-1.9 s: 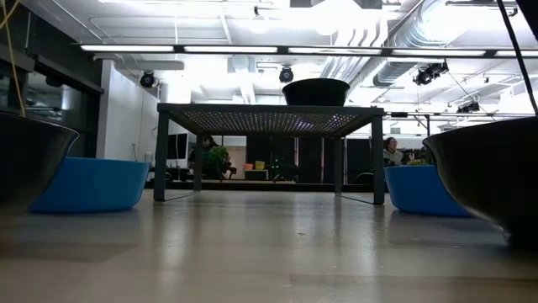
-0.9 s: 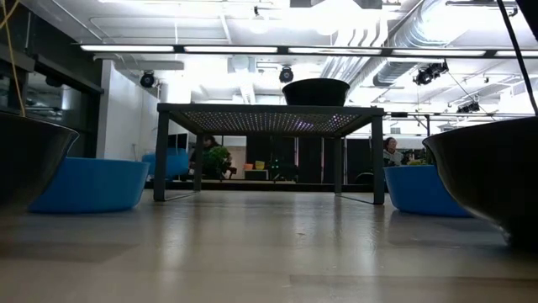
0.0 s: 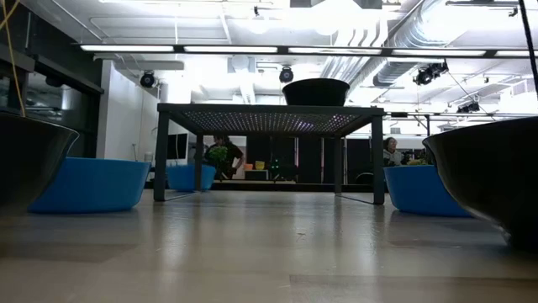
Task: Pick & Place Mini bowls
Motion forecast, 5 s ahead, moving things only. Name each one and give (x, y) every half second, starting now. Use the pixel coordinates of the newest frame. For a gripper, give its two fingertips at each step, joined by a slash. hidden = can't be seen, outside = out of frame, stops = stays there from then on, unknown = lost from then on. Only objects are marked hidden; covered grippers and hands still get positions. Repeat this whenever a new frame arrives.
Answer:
robot's left gripper: outside outside outside outside (169, 31)/(172, 29) (175, 76)/(179, 73) (163, 134)/(176, 130) (161, 154)/(174, 152) (160, 167)/(173, 165) (162, 167)/(175, 166) (160, 176)/(173, 174)
robot's right gripper: outside outside (424, 36)/(424, 36) (442, 55)/(442, 55) (449, 45)/(449, 45) (464, 43)/(464, 43) (463, 42)/(463, 42) (463, 42)/(463, 42) stops

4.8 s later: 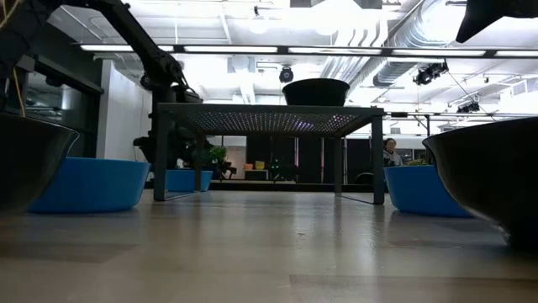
blue plastic bowl: (187, 180) (183, 180) (179, 180) (172, 170) (163, 153) (154, 136) (177, 97) (205, 82) (231, 86) (232, 91) (234, 93)
robot's left gripper: (159, 172)/(173, 170) (162, 176)/(171, 174) (165, 175)/(168, 175) (146, 173)/(146, 173) (144, 156)/(144, 156) (147, 131)/(147, 131) (168, 99)/(168, 99) (194, 72)/(194, 72) (217, 91)/(217, 91) (217, 97)/(218, 97) (219, 98)/(220, 97)

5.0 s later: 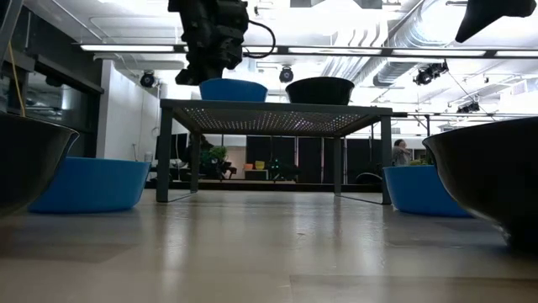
robot's left gripper: (219, 98)/(220, 97) (223, 98)/(225, 97) (241, 64)/(243, 62) (243, 48)/(245, 37) (225, 17)/(218, 7) outside outside outside stops
robot's right gripper: (458, 42)/(458, 42) (459, 41)/(461, 43) (458, 40)/(463, 44) (464, 40)/(468, 45) (491, 23)/(488, 33) (501, 23)/(504, 35) outside outside outside outside outside

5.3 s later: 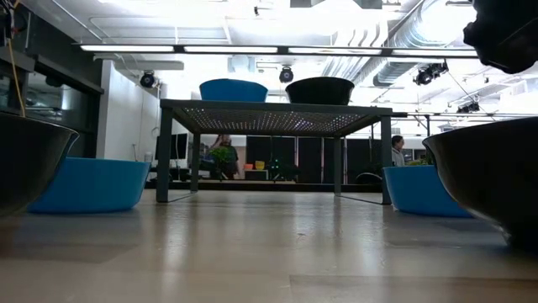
glossy black bowl: (513, 181) (513, 181) (513, 181) (509, 171) (503, 154) (497, 138) (453, 93) (398, 41) (353, 4) (338, 29) (316, 59)
robot's right gripper: outside outside outside outside outside outside outside (417, 6)/(417, 6) (381, 3)/(381, 3) (353, 37)/(353, 37) (340, 64)/(340, 64)

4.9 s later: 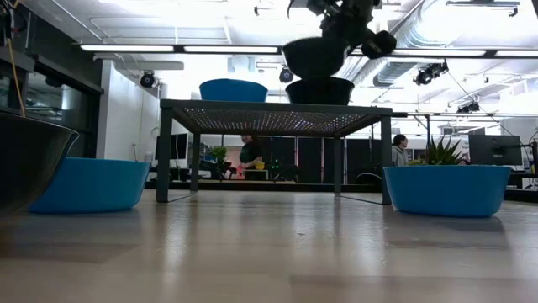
blue plastic bowl: (234, 93) (234, 93) (234, 93) (234, 93) (234, 93) (234, 93) (234, 93) (234, 93) (229, 92) (224, 91) (222, 91)
glossy black bowl: (315, 58) (318, 65) (319, 72) (316, 75) (316, 79) (317, 83) (318, 86) (319, 90) (313, 88) (308, 84) (307, 81)
black plastic bowl: (319, 93) (319, 93) (319, 93) (319, 93) (319, 93) (319, 93) (319, 93) (319, 93) (313, 92) (308, 90) (306, 89)
perforated metal shelf: (273, 138) (273, 138) (273, 138) (273, 138) (273, 138) (273, 138) (273, 138) (273, 138) (268, 138) (263, 137) (259, 137)
robot's right gripper: (339, 62)/(339, 62) (342, 67)/(342, 67) (345, 70)/(345, 70) (343, 72)/(343, 72) (341, 72)/(341, 72) (344, 75)/(344, 75) (339, 75)/(339, 75) (340, 78)/(340, 78) (335, 84)/(335, 84) (335, 82)/(335, 82) (330, 90)/(330, 91)

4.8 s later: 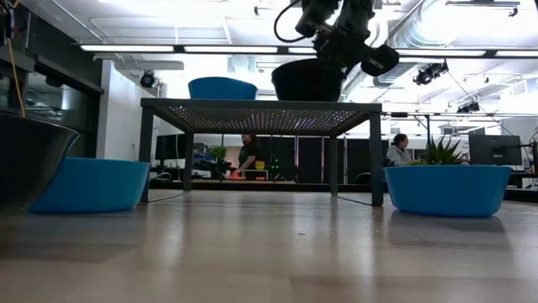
glossy black bowl: (308, 81) (305, 82) (302, 84) (299, 85) (294, 86) (288, 87) stops
black plastic bowl: (308, 88) (305, 89) (302, 90) (298, 91) (293, 92) (288, 93) stops
perforated metal shelf: (261, 137) (257, 138) (253, 138) stops
robot's right gripper: (339, 89)/(340, 89) (328, 95)/(328, 95) (327, 94)/(331, 96) (320, 89)/(330, 95) (313, 81)/(324, 88) (307, 64)/(316, 71) (316, 57)/(316, 57) (302, 46)/(302, 46) (305, 46)/(305, 46) (315, 75)/(315, 75) (318, 62)/(318, 62)

